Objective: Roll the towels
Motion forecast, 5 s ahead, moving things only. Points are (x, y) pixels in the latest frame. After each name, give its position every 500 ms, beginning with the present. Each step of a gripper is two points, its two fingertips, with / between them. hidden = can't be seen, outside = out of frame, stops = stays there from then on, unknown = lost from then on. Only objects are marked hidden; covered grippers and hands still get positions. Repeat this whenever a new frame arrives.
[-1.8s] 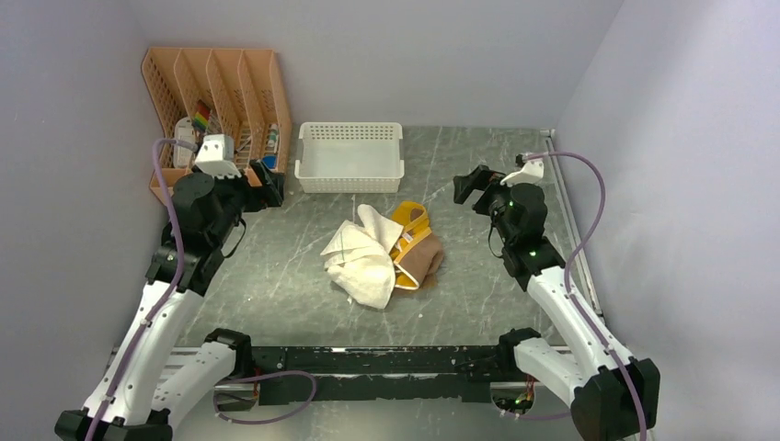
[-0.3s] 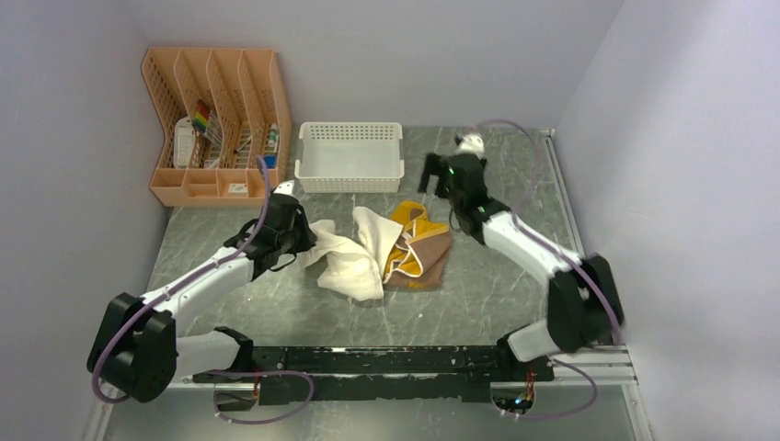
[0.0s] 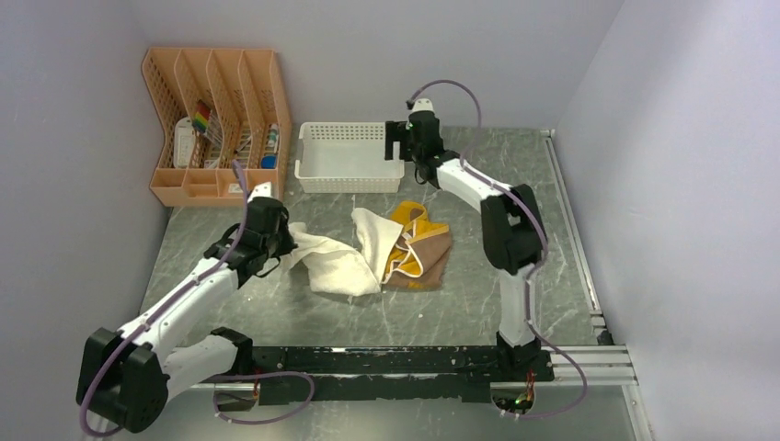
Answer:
cream towel: (349, 256) (339, 250) (351, 219) (357, 189) (354, 159) (350, 161) (349, 170) (350, 173) (352, 185) (355, 194) (356, 198)
yellow and brown towel: (417, 249) (416, 249) (416, 249) (415, 249) (414, 249) (416, 248) (470, 252) (533, 284) (551, 300) stops
white plastic basket: (350, 157) (381, 163) (478, 156) (536, 153) (528, 158) stops
robot's left gripper: (290, 238)/(290, 238) (270, 225)/(270, 225) (323, 164)/(323, 164) (357, 115)/(357, 115) (333, 81)/(333, 81) (324, 95)/(324, 95) (325, 99)/(325, 99) (326, 101)/(326, 101) (336, 124)/(336, 124) (339, 173)/(339, 173) (339, 182)/(339, 182)
robot's right gripper: (388, 146)/(419, 144) (422, 160)/(425, 161) (525, 179)/(526, 183) (541, 184)/(545, 211) (438, 162)/(468, 178) (407, 235)/(409, 236) (535, 220)/(537, 221) (603, 234)/(604, 236) (527, 204)/(556, 234) (381, 175)/(408, 167) (348, 181)/(354, 173)

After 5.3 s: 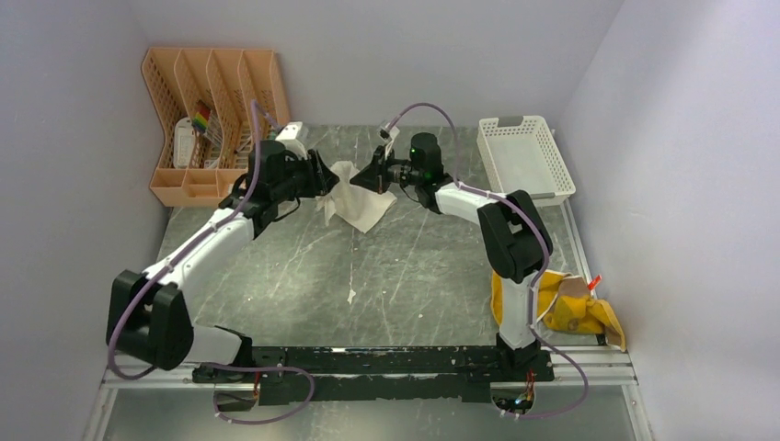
cream towel: (356, 199) (352, 203) (349, 205) (349, 206) (350, 205) (350, 192) (346, 161) (343, 131) (373, 137) (372, 158) (367, 174)
robot's left gripper: (325, 178)/(338, 178) (300, 207)/(325, 205) (288, 259)/(303, 252) (286, 245)/(298, 237) (301, 234)/(313, 227) (327, 231)/(327, 231) (306, 137)/(306, 137) (364, 39)/(364, 39) (349, 29)/(349, 29) (354, 47)/(354, 47) (309, 61)/(309, 61)
robot's right gripper: (350, 180)/(351, 180) (364, 168)/(368, 165) (377, 189)/(386, 182) (379, 191)/(388, 184) (380, 191)/(390, 184) (385, 190)/(396, 184) (396, 182)/(409, 177) (408, 163)/(426, 157) (396, 207)/(421, 194) (375, 210)/(403, 191) (329, 237)/(345, 218)

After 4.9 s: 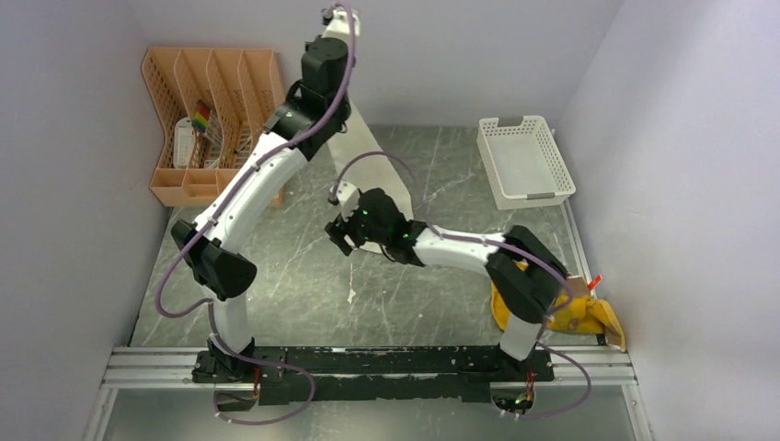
cream towel: (372, 174) (349, 171) (341, 171) (340, 154) (361, 193) (367, 264) (381, 269) (372, 215) stops
robot's left gripper: (320, 59)/(320, 59) (297, 79)/(297, 79) (288, 81)/(288, 81) (226, 87)/(226, 87) (216, 128)/(216, 128) (234, 205)/(234, 205) (282, 218)/(282, 218) (287, 147)/(310, 134) (312, 159)/(338, 153) (304, 190)/(330, 183) (284, 219)/(310, 209)
robot's right gripper: (331, 238)/(348, 216) (336, 242)/(348, 229) (345, 239)/(346, 238) (415, 145)/(416, 144) (449, 165)/(451, 164) (485, 198)/(487, 197) (454, 198)/(455, 199) (454, 144)/(475, 157) (410, 172)/(435, 177) (430, 225)/(453, 236) (450, 224)/(472, 240)

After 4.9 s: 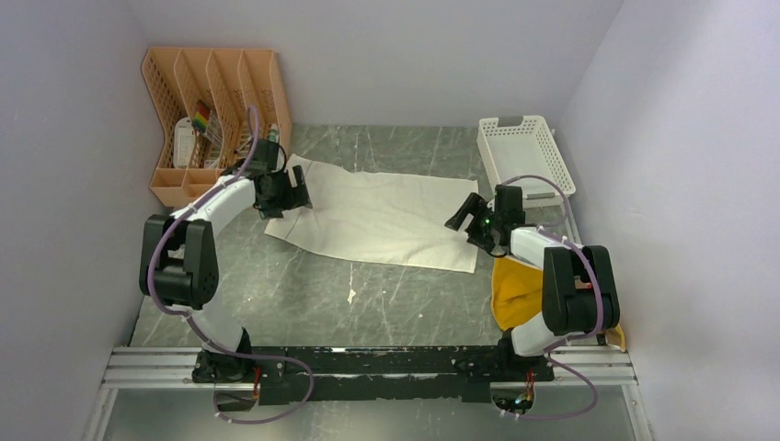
cream towel: (372, 216) (374, 216) (380, 219) (382, 230) (384, 238) (384, 238) (384, 238) (384, 246) (384, 249) stops
robot's left gripper: (284, 215)/(311, 206) (292, 223)/(308, 217) (291, 242)/(301, 235) (292, 269)/(300, 261) (295, 216)/(295, 216) (300, 259)/(300, 259) (304, 267)/(304, 267) (311, 286)/(311, 286) (288, 257)/(292, 255) (263, 226)/(285, 214) (271, 223)/(288, 217)
robot's right gripper: (448, 224)/(470, 240) (454, 225)/(475, 242) (460, 230)/(480, 248) (466, 239)/(488, 258) (462, 218)/(486, 230) (462, 250)/(463, 250) (450, 268)/(452, 268) (439, 277)/(440, 278) (424, 253)/(456, 255) (445, 179)/(470, 193) (442, 179)/(466, 192)

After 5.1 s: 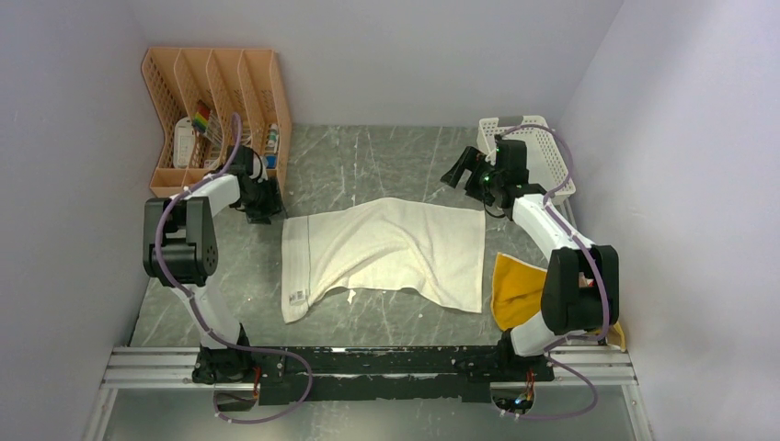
robot's left gripper: (271, 222)/(287, 216) (272, 221)/(290, 219) (274, 220)/(297, 218) (270, 219)/(292, 214) (279, 220)/(299, 216) (286, 221)/(304, 220) (284, 219)/(304, 219) (278, 220)/(295, 217) (280, 220)/(293, 220) (285, 219)/(285, 219) (257, 220)/(257, 220)
robot's right gripper: (443, 179)/(467, 192) (445, 177)/(471, 190) (446, 179)/(471, 191) (446, 179)/(471, 192) (446, 183)/(471, 195) (445, 188)/(470, 201) (445, 190)/(470, 202) (443, 192)/(468, 204) (443, 193)/(468, 205) (446, 194)/(471, 206) (459, 197)/(485, 205)

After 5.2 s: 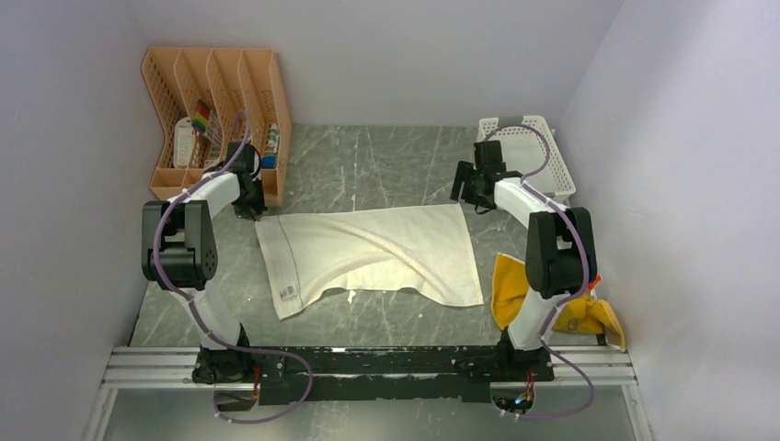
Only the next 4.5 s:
cream towel: (369, 255) (369, 255) (369, 253) (367, 236) (369, 215) (375, 196) (381, 181) (387, 171) (387, 167) (388, 155)
robot's left gripper: (257, 218)/(257, 218) (258, 218)/(258, 218) (258, 217)/(258, 217) (261, 186)/(261, 186) (283, 138)/(283, 138) (297, 130)/(297, 130) (302, 116)/(302, 116) (307, 111)/(307, 111) (308, 109)/(308, 109) (300, 100)/(300, 100)
robot's right gripper: (455, 197)/(478, 203) (453, 206)/(468, 207) (457, 206)/(459, 206) (467, 196)/(469, 196) (480, 171)/(481, 171) (480, 161)/(482, 161) (487, 141)/(489, 141) (486, 122)/(488, 122) (479, 114)/(481, 114) (485, 105)/(486, 105)

